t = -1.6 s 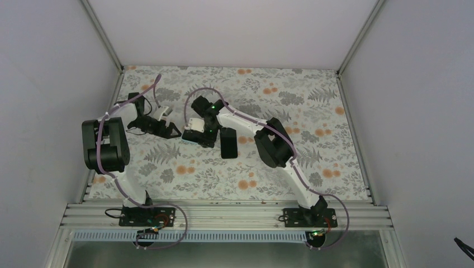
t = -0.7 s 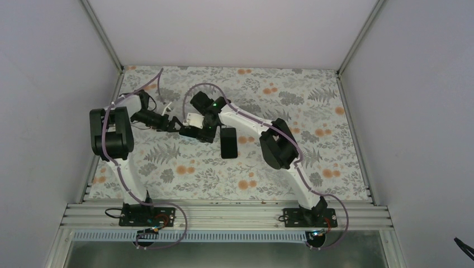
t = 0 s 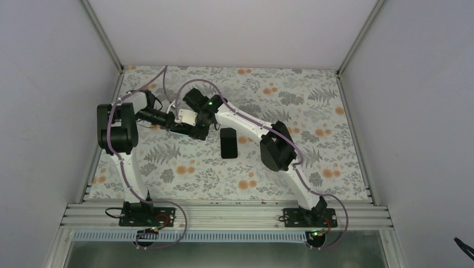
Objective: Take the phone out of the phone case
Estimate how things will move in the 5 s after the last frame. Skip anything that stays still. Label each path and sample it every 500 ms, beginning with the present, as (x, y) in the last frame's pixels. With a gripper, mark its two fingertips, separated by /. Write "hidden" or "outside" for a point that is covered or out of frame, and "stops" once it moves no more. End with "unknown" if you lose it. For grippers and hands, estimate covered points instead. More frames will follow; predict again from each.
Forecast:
black phone: (188, 130) (190, 126) (192, 123) (205, 126) (210, 129) (212, 134) (213, 136) (213, 135) (213, 134) (214, 133) (213, 128)
light blue phone case: (188, 130) (190, 126) (192, 123) (205, 126) (210, 129) (212, 134) (213, 136) (213, 135) (213, 134) (214, 132) (213, 128)
robot's left gripper: (186, 129)/(190, 128) (188, 129)/(188, 128) (191, 125)/(191, 126) (207, 127)/(207, 128) (208, 128)/(208, 130) (211, 136)/(211, 138) (211, 133)/(211, 134) (211, 134)/(211, 136) (211, 133)/(211, 135) (212, 131)/(212, 133) (212, 128)/(212, 130)
robot's right gripper: (194, 138)/(197, 122) (195, 139)/(198, 122) (210, 134)/(214, 114) (224, 140)/(226, 121) (227, 141)/(227, 124) (231, 134)/(230, 118) (239, 156)/(236, 142) (231, 147)/(228, 133) (230, 147)/(227, 133) (231, 144)/(229, 130) (232, 138)/(230, 125)

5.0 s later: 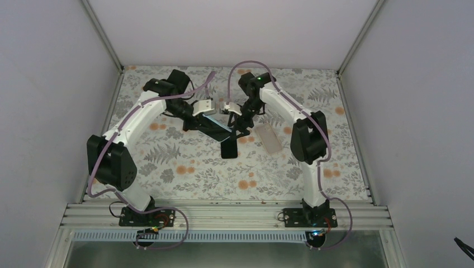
black phone: (213, 128) (214, 134) (214, 138) (214, 138) (214, 138) (214, 138) (214, 138) (214, 137) (215, 139) stops
light blue phone case: (213, 127) (214, 133) (214, 138) (214, 138) (214, 138) (214, 138) (214, 138) (214, 137) (215, 139) stops
robot's left gripper: (212, 128)/(212, 130) (211, 135)/(211, 137) (211, 136)/(211, 138) (211, 137)/(211, 139) (211, 137)/(211, 139) (211, 137)/(211, 139) (211, 137)/(211, 138) (212, 136)/(212, 137) (212, 136)/(212, 138) (214, 140)/(214, 142) (214, 139)/(214, 141)
robot's right gripper: (232, 138)/(230, 125) (239, 126)/(240, 113) (239, 141)/(237, 128) (233, 143)/(230, 129) (235, 148)/(232, 134) (233, 148)/(230, 134) (232, 146)/(229, 132) (234, 145)/(231, 131) (236, 143)/(233, 129) (237, 142)/(235, 129) (237, 150)/(233, 135)

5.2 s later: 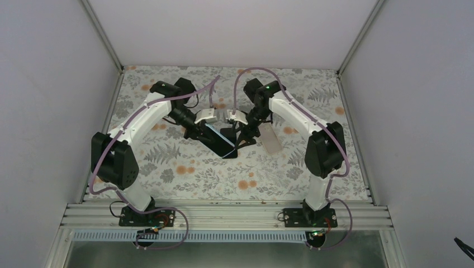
black phone: (217, 141) (215, 139) (214, 139) (211, 143) (206, 139) (207, 134) (202, 128) (214, 107) (235, 82) stops
light blue phone case: (217, 141) (215, 139) (214, 138) (211, 142) (206, 138) (207, 134) (202, 128) (214, 107) (235, 82) stops
robot's left gripper: (214, 139)/(214, 141) (213, 138)/(213, 140) (212, 136)/(212, 138) (209, 140)/(208, 142) (204, 136)/(205, 137) (206, 133)/(207, 135) (203, 101)/(208, 115) (194, 69)/(204, 89) (222, 93)/(228, 110) (243, 89)/(250, 107) (240, 84)/(248, 100)
robot's right gripper: (236, 148)/(232, 134) (235, 144)/(233, 131) (229, 142)/(230, 129) (218, 146)/(216, 136) (212, 143)/(211, 136) (214, 139)/(214, 138) (210, 134)/(210, 133) (217, 116)/(217, 116) (239, 92)/(239, 92) stops

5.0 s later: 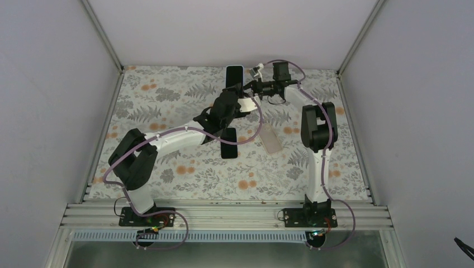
robot's left gripper: (240, 84)/(248, 100) (237, 88)/(243, 103) (234, 88)/(239, 101) (236, 88)/(240, 99) (235, 84)/(238, 91) (236, 87)/(237, 89) (235, 89)/(235, 89) (234, 91)/(235, 92) stops

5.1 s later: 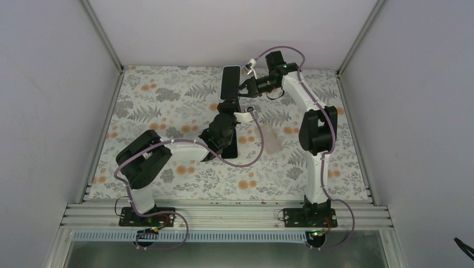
black phone: (230, 83) (230, 83) (230, 82) (227, 77) (226, 89) (203, 117) (197, 130) (201, 138) (204, 147) stops
light blue phone case: (230, 83) (230, 83) (230, 82) (262, 75) (263, 79) (283, 121) (297, 137) (298, 140) stops
robot's left gripper: (235, 94)/(236, 95) (236, 94)/(236, 96) (235, 94)/(236, 96) (229, 87)/(230, 88) (230, 100)/(230, 101) (207, 126)/(207, 127) (201, 138)/(201, 139) (203, 142)/(201, 151) (218, 147)/(216, 164) (230, 151)/(227, 172) (231, 86)/(240, 111)
robot's right gripper: (236, 94)/(237, 94) (237, 94)/(237, 94) (237, 94)/(237, 94) (265, 85)/(266, 85) (268, 87)/(269, 87) (290, 131)/(290, 131) (303, 145)/(303, 145) (303, 150)/(307, 150) (311, 148)/(324, 146) (324, 112)/(343, 103) (317, 97)/(338, 91)

